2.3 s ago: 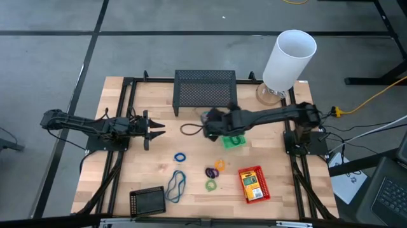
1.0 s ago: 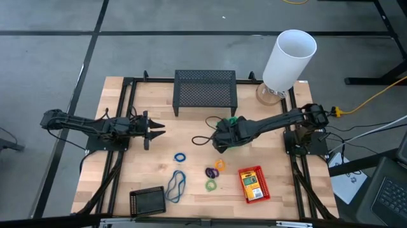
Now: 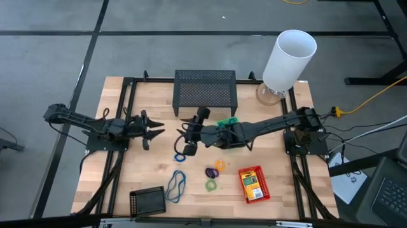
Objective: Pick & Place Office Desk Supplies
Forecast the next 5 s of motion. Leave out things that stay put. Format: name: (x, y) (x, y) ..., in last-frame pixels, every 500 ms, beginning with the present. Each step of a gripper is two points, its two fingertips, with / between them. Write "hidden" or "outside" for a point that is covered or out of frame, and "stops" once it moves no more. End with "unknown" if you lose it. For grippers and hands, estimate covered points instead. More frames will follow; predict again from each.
robot's left gripper: (165, 124)/(165, 129) (165, 124)/(166, 129) (166, 135)/(166, 139) stops
robot's right gripper: (177, 128)/(180, 119) (172, 134)/(174, 126) (174, 160)/(175, 153) (178, 173)/(181, 166) (182, 174)/(184, 169) (179, 176)/(181, 171) (179, 176)/(181, 171) (181, 176)/(183, 170) (182, 174)/(185, 169) (184, 171)/(185, 169) (178, 164)/(178, 164)

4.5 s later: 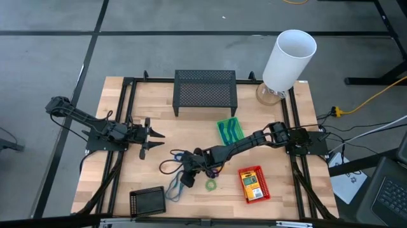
large blue rubber band: (175, 185) (174, 182) (179, 171) (185, 160) (190, 149) (202, 134) (201, 131) (209, 128) (215, 128) (218, 129) (217, 132)
large blue rubber band: (176, 186) (174, 183) (179, 172) (185, 161) (190, 150) (200, 141) stops
robot's right gripper: (184, 171)/(185, 169) (178, 164)/(178, 164) (176, 152)/(176, 152) (193, 141)/(193, 141) (195, 137)/(195, 137) (199, 127)/(199, 127) (212, 119)/(212, 119) (215, 114)/(215, 114) (240, 117)/(240, 117) (229, 122)/(229, 122) (219, 122)/(219, 122)

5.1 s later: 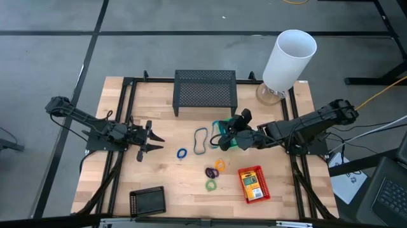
large blue rubber band: (217, 133) (214, 134) (211, 135) (215, 131) (222, 128) (227, 129) stops
robot's right gripper: (219, 122)/(219, 122) (215, 124)/(215, 124) (213, 125)/(213, 125) (214, 123)/(214, 123) (225, 119)/(225, 119) (233, 123)/(233, 123) (233, 126)/(233, 126) stops

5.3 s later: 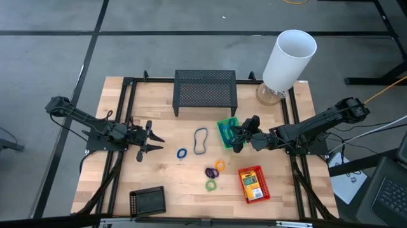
robot's left gripper: (165, 142)/(164, 147) (165, 142)/(164, 147) (165, 142)/(164, 147) (165, 142)/(164, 147) (165, 142)/(164, 147) (165, 142)/(164, 147) (165, 142)/(164, 147) (165, 142)/(164, 147) (165, 142)/(164, 147) (163, 139)/(162, 144) (154, 139)/(153, 145)
robot's right gripper: (230, 127)/(230, 127) (230, 127)/(230, 127) (230, 128)/(230, 128) (230, 128)/(230, 128) (230, 128)/(230, 128) (230, 128)/(230, 128) (231, 129)/(231, 129) (233, 132)/(235, 130) (226, 132)/(232, 123) (222, 131)/(226, 124) (197, 147)/(199, 137)

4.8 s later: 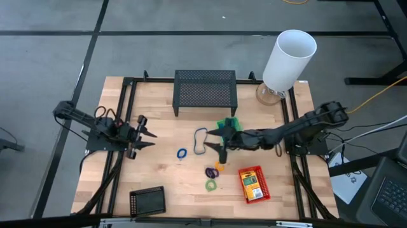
robot's right gripper: (204, 143)/(206, 133) (190, 156)/(191, 146) (191, 157)/(193, 148) (191, 158)/(193, 148) (192, 160)/(193, 150) (194, 159)/(196, 150) (194, 163)/(196, 154) (188, 166)/(189, 158) (195, 160)/(197, 152) (196, 156)/(197, 151) (197, 154)/(197, 154)

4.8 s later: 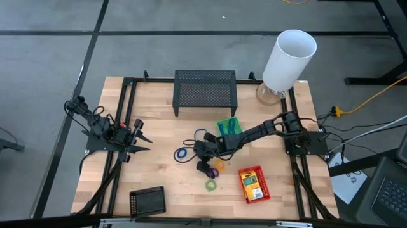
large blue rubber band: (200, 141) (199, 139) (210, 133) (219, 133) (228, 133) (228, 132) (228, 132) hidden hidden hidden hidden
robot's right gripper: (198, 155)/(198, 154) (192, 144)/(192, 143) (205, 129)/(205, 129) (224, 127)/(224, 127) (229, 133)/(229, 132) (223, 130)/(223, 130) (220, 131)/(223, 129) (218, 137)/(224, 130) (218, 138)/(224, 131) (217, 137)/(223, 130) (215, 136)/(221, 129)

